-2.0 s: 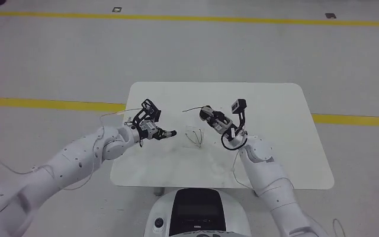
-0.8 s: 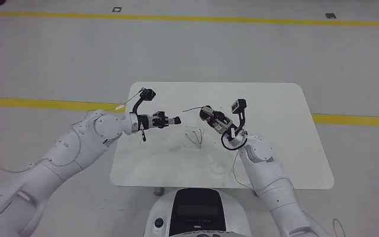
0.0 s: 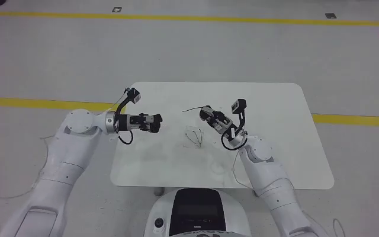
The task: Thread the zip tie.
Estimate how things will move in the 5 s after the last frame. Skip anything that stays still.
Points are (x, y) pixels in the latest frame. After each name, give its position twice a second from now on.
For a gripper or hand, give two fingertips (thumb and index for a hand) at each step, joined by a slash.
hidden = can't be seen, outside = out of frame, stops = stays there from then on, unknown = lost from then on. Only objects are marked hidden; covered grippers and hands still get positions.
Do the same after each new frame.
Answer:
black zip tie: (195, 108) (191, 111) (185, 117) (178, 122) (173, 125) (172, 125) (170, 128) (167, 131) stops
robot's left gripper: (159, 125)/(160, 118) (162, 130)/(163, 123) (170, 131)/(166, 119) (176, 136)/(168, 120) (176, 136)/(170, 120) (176, 137)/(170, 122) (173, 134)/(168, 119) (174, 131)/(170, 118) (175, 131)/(174, 122) stops
robot's right gripper: (202, 107)/(202, 108) (201, 108)/(200, 108) (191, 117)/(191, 117) (182, 122)/(182, 123) (180, 122)/(180, 122) (178, 124)/(177, 124) (178, 127)/(178, 127) (176, 130)/(176, 131) stops

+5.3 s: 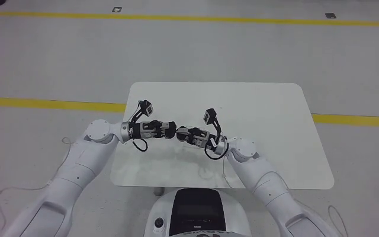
black zip tie: (167, 131) (167, 131) (167, 131) (167, 131) (167, 131) (167, 131) (166, 130) (165, 129) (157, 125) (149, 123) (149, 123)
robot's left gripper: (175, 130)/(175, 125) (176, 129)/(176, 127) (176, 129)/(176, 128) (176, 129)/(176, 128) (176, 129)/(176, 129) (176, 129)/(176, 129) (175, 128)/(175, 128) (174, 127)/(174, 126) (162, 118)/(162, 118) (158, 119)/(158, 118) (158, 119)/(158, 118)
robot's right gripper: (177, 130)/(177, 130) (177, 130)/(177, 130) (177, 130)/(177, 130) (176, 131)/(176, 131) (177, 131)/(176, 131) (177, 131)/(177, 131) (183, 122)/(179, 136) (187, 119)/(182, 137) (187, 119)/(182, 137) (187, 119)/(182, 137) (181, 130)/(201, 137)

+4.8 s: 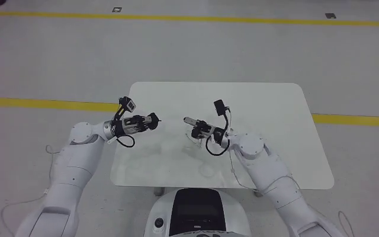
robot's right gripper: (185, 118)/(193, 131) (181, 132)/(202, 137) (179, 132)/(207, 129) (179, 140)/(207, 132) (178, 145)/(205, 134) (177, 146)/(204, 134) (181, 144)/(199, 134) (190, 140)/(190, 140) (191, 145)/(191, 145) (190, 143)/(190, 143) (187, 146)/(194, 142)

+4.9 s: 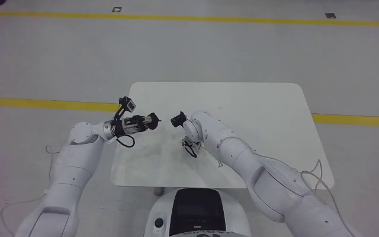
black zip tie: (149, 123) (149, 123) (149, 123) (149, 123) (149, 123) (149, 123) (149, 123) (152, 124) (155, 125) (158, 125) (160, 126)
black zip tie: hidden hidden hidden hidden (187, 134) (190, 131) (187, 124) (185, 117) (184, 110) (183, 105) (182, 105)
robot's left gripper: (158, 119)/(158, 118) (158, 119)/(158, 118) (158, 119)/(158, 118) (158, 119)/(158, 118) (158, 119)/(158, 118) (158, 119)/(158, 118) (158, 119)/(158, 118) (158, 119)/(158, 118) (160, 119)/(160, 119) (169, 122)/(169, 122) (170, 122)/(170, 122)
robot's right gripper: (187, 146)/(194, 142) (188, 145)/(195, 142) (192, 144)/(192, 144) (188, 139)/(188, 139) (188, 134)/(188, 134) (190, 131)/(190, 131) (188, 128)/(188, 128) (181, 113)/(181, 113) (183, 106)/(183, 106) stops

